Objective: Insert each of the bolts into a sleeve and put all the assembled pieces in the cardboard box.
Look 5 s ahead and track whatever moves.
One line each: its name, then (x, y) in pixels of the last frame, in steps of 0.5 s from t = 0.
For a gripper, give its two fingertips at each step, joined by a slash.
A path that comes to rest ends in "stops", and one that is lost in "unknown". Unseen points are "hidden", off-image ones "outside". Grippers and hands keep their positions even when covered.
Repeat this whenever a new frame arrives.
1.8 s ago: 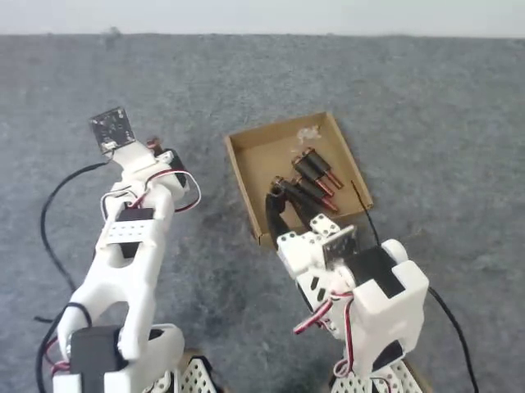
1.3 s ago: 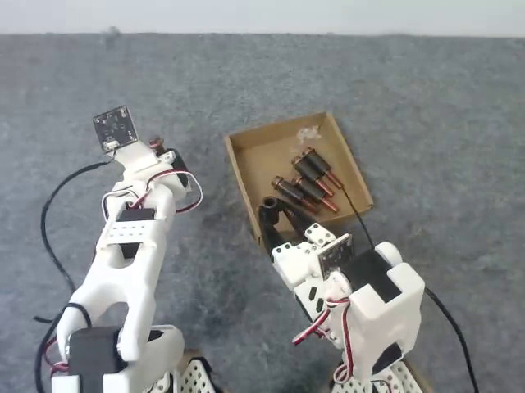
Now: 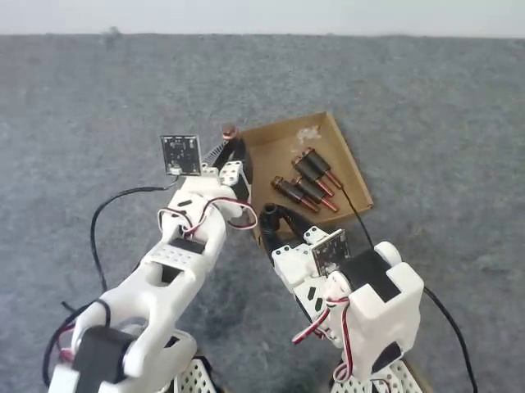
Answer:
copper bolt: (231, 138) (236, 151) (244, 155) (247, 157) (251, 159) (251, 161) (237, 162) (224, 163) (210, 164) (203, 165) (221, 180)
black sleeve: (271, 214) (270, 217) (270, 217) (270, 217) (270, 218) (269, 218) (263, 218) (256, 219) (248, 222) (236, 234) (237, 235)
left gripper: (228, 141)/(238, 139) (232, 156)/(242, 154) (240, 160)/(249, 157) (243, 161)/(253, 159) (246, 163)/(256, 161) (246, 165)/(256, 162) (232, 167)/(243, 164) (219, 168)/(230, 166) (205, 169)/(216, 167) (198, 170)/(208, 168) (216, 186)/(226, 184)
right gripper: (262, 215)/(279, 208) (262, 218)/(277, 210) (262, 218)/(277, 210) (262, 218)/(278, 211) (262, 218)/(278, 211) (261, 219)/(277, 211) (255, 220)/(270, 212) (248, 220)/(263, 212) (240, 224)/(254, 216) (229, 238)/(242, 228) (230, 238)/(243, 229)

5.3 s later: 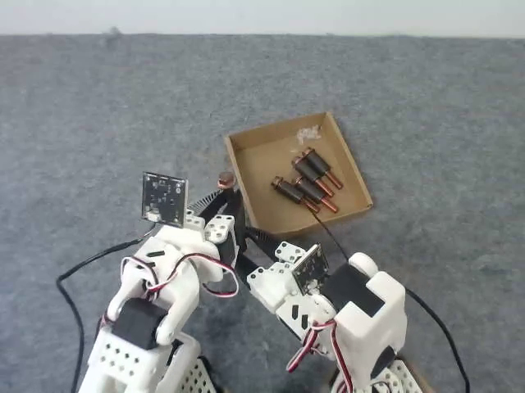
copper bolt: (226, 185) (231, 191) (235, 194) (236, 196) (239, 194) (239, 203) (242, 210) (253, 217) (252, 216) (256, 214) (262, 210)
black sleeve: (238, 236) (239, 234) (240, 233) (241, 232) (243, 229) (245, 226) (246, 227) (253, 226) (253, 225) (257, 223) (262, 219)
left gripper: (221, 191)/(231, 190) (226, 195)/(235, 195) (230, 198)/(240, 199) (231, 201)/(240, 201) (233, 197)/(243, 198) (233, 207)/(244, 209) (231, 211)/(248, 216) (221, 205)/(268, 220) (210, 202)/(252, 209) (189, 201)/(207, 201) (160, 205)/(165, 204)
right gripper: (231, 238)/(244, 229) (232, 237)/(246, 227) (234, 236)/(248, 226) (235, 234)/(249, 224) (236, 232)/(250, 222) (238, 228)/(253, 220) (239, 228)/(254, 221) (246, 224)/(262, 216) (246, 224)/(262, 216) (249, 221)/(265, 213) (254, 216)/(271, 209)

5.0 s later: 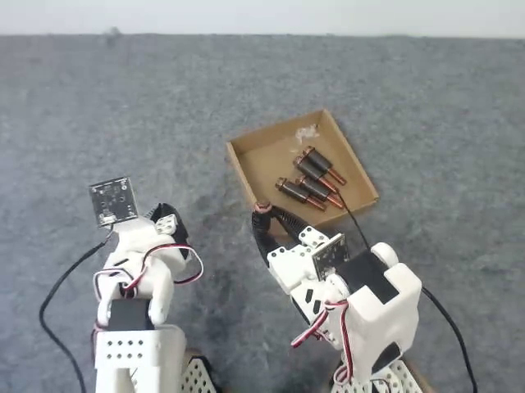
copper bolt: (262, 210) (281, 188) (296, 178) (306, 165) (307, 151) (302, 144) (294, 168) (287, 191) (281, 211) stops
black sleeve: (262, 219) (279, 197) (295, 186) (306, 173) (307, 159) (303, 151) (294, 172) (285, 192) (278, 209) stops
left gripper: (160, 205)/(165, 204) (170, 203)/(174, 204) (171, 210)/(176, 211) (173, 223)/(178, 224) (172, 220)/(177, 221) (172, 220)/(177, 221) (173, 225)/(178, 226) (175, 230)/(180, 231) stops
right gripper: (254, 216)/(271, 209) (270, 196)/(287, 189) (286, 185)/(304, 182) (298, 171)/(315, 168) (297, 157)/(316, 153) (293, 152)/(312, 148) (285, 172)/(303, 167) (278, 191)/(295, 185) (279, 205)/(295, 199) (318, 201)/(333, 196) (358, 216)/(366, 214)

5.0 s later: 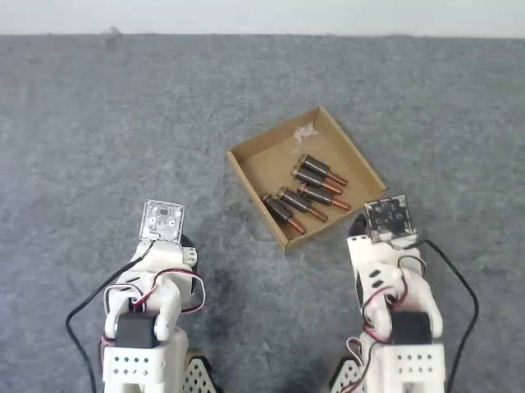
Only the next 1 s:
right gripper: (358, 216)/(366, 214) (351, 254)/(358, 252) (344, 270)/(351, 268)

